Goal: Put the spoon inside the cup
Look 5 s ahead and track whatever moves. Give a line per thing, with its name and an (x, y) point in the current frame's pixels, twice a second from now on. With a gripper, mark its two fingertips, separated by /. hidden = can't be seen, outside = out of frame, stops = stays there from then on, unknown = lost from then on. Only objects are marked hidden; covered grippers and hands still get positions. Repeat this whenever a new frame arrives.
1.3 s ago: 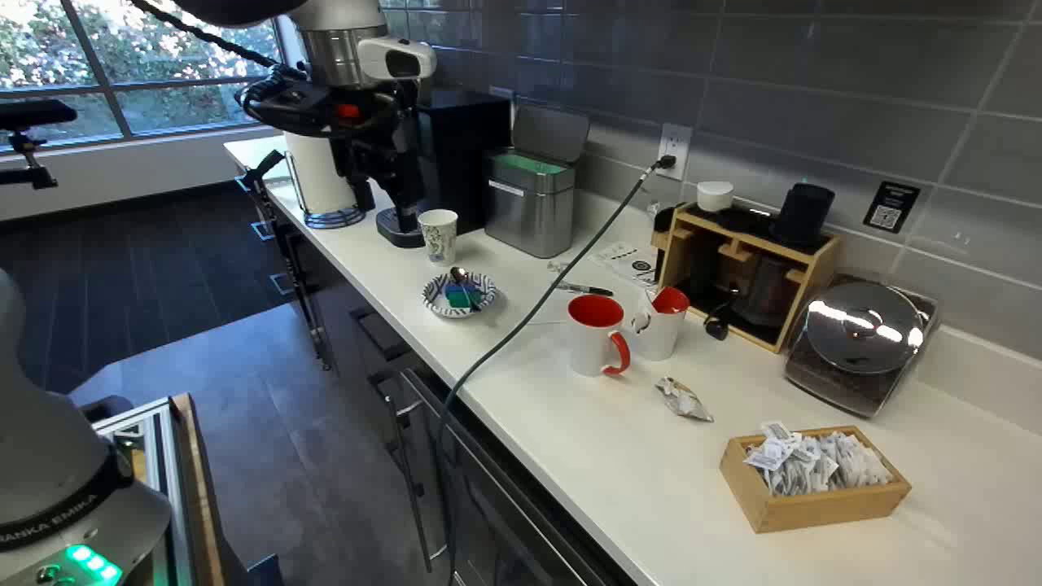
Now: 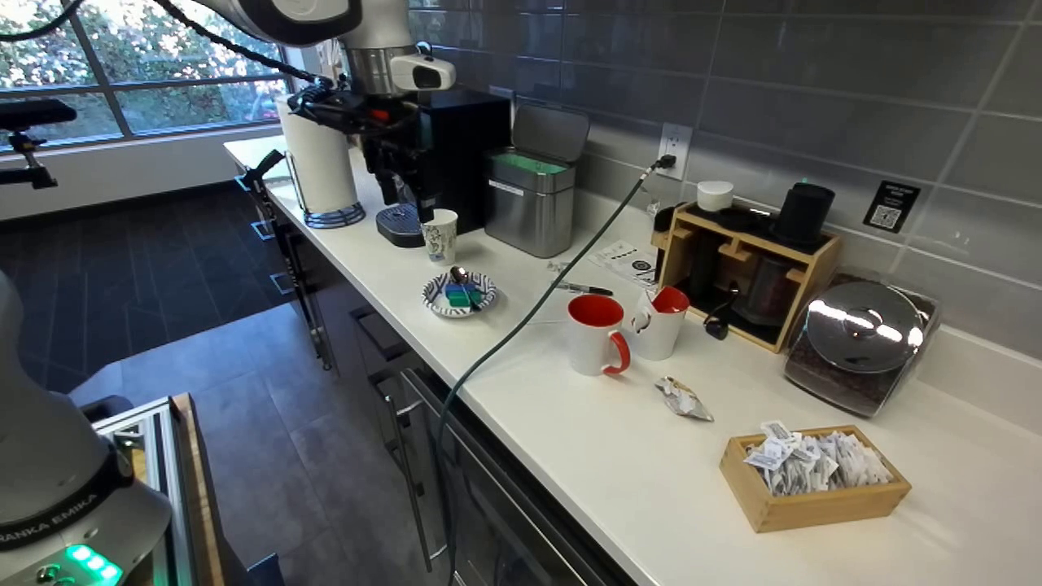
gripper: (428, 222)/(395, 207) (478, 225)/(456, 206) (485, 226)/(467, 205) (482, 237)/(481, 220) (501, 268)/(513, 253) (506, 269)/(519, 253) (532, 278)/(544, 258) (550, 289)/(556, 276) (559, 289)/(565, 275) (557, 287)/(559, 280) (566, 285)/(567, 281)

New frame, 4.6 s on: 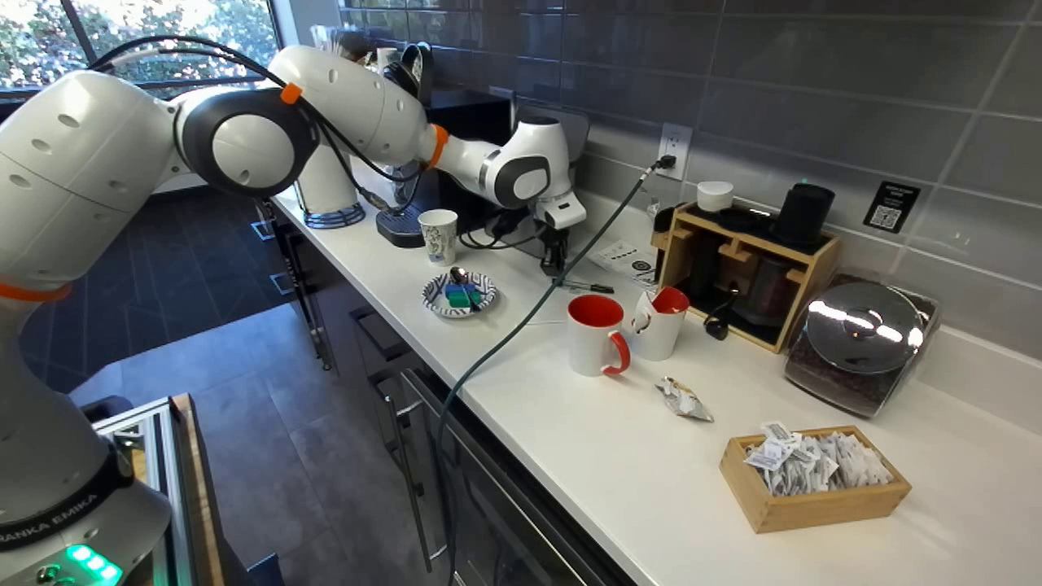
black marker pen: (584, 285) (591, 282) (565, 248) (516, 226) (461, 203) (406, 181) (405, 188) (409, 197) (412, 207) (429, 225) (446, 243)
gripper: (559, 285)/(560, 281) (565, 281)/(567, 277) (540, 240)/(542, 236) (493, 219)/(494, 215) (445, 193)/(447, 188) (398, 165)/(399, 160) (378, 162)/(379, 157) (399, 183)/(401, 179) (406, 195)/(411, 187) (409, 200)/(421, 180) (448, 230)/(458, 209)

